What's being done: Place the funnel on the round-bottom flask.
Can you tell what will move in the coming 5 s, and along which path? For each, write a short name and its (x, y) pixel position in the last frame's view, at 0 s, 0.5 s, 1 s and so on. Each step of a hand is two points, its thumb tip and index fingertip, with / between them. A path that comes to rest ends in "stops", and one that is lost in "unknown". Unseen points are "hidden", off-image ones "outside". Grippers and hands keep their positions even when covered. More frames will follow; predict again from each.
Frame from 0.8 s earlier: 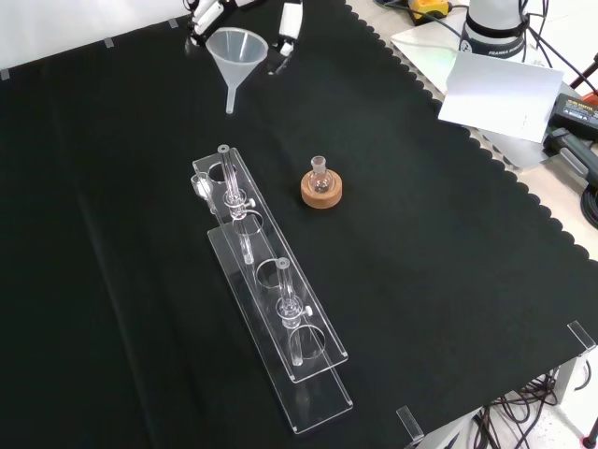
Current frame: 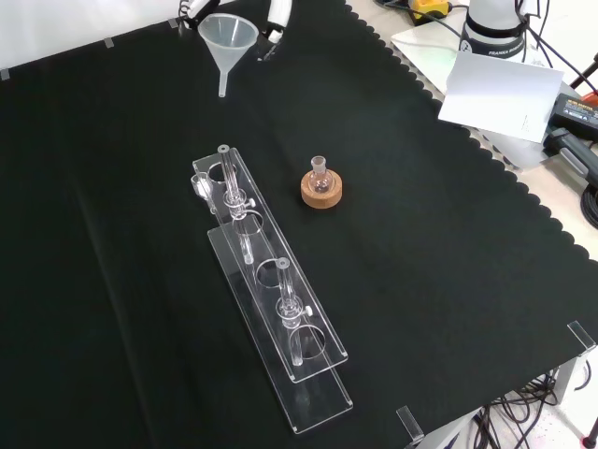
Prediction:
translucent plastic funnel: (227, 44) (224, 31) (233, 28) (281, 60) (300, 77) (314, 96) (319, 112) (320, 120) (319, 122) stops
white five-fingered robot hand: (263, 54)/(192, 31) (257, 42)/(191, 19) (265, 39)/(201, 17) (315, 69)/(248, 53) (334, 87)/(270, 73) (346, 105)/(284, 94) (350, 120)/(290, 111) (350, 128)/(290, 119) (349, 130)/(289, 121) (349, 132)/(290, 124) (349, 134)/(290, 127)

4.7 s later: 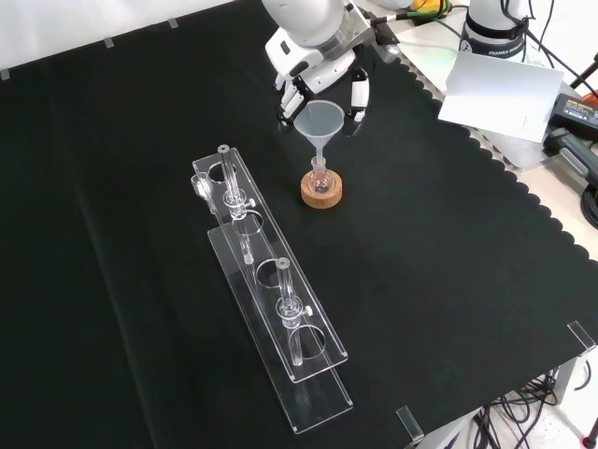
translucent plastic funnel: (319, 123) (319, 129) (319, 134) (319, 137) (319, 139) stops
white five-fingered robot hand: (349, 132)/(290, 124) (349, 136)/(290, 129) (348, 140)/(290, 134) (348, 144)/(291, 138) (348, 146)/(291, 140) stops

